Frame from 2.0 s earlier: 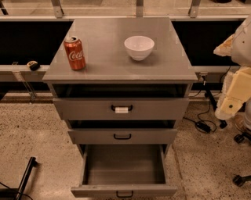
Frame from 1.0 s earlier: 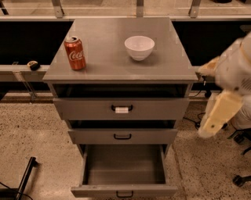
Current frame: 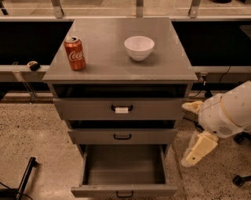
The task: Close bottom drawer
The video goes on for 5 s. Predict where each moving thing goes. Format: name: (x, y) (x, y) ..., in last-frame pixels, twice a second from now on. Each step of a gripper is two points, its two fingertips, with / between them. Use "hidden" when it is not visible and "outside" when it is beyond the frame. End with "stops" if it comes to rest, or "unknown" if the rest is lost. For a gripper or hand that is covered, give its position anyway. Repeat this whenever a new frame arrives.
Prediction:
white gripper with yellowish fingers: (183, 106)/(184, 164) (169, 129)/(171, 181) (163, 149)/(161, 196) (160, 151)/(159, 198) (155, 158)/(154, 198) (150, 165)/(150, 198) (150, 164)/(149, 198) (150, 167)/(148, 198) (151, 171)/(147, 198) (148, 170)/(143, 197) (146, 169)/(140, 193)

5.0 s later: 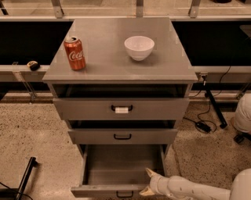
grey drawer with black handle: (124, 171) (124, 169) (124, 164) (124, 161) (124, 161) (124, 161) (124, 161) (124, 160) (124, 157) (124, 153) (124, 149)
white gripper with yellowish fingers: (146, 169)/(140, 193) (145, 168)/(140, 188) (146, 164)/(141, 184) (147, 164)/(142, 183) (146, 173)/(142, 185) (144, 182)/(143, 186) (143, 183)/(142, 186) (140, 179)/(140, 181) (141, 174)/(140, 176) (140, 169)/(139, 171) (139, 162)/(138, 165)

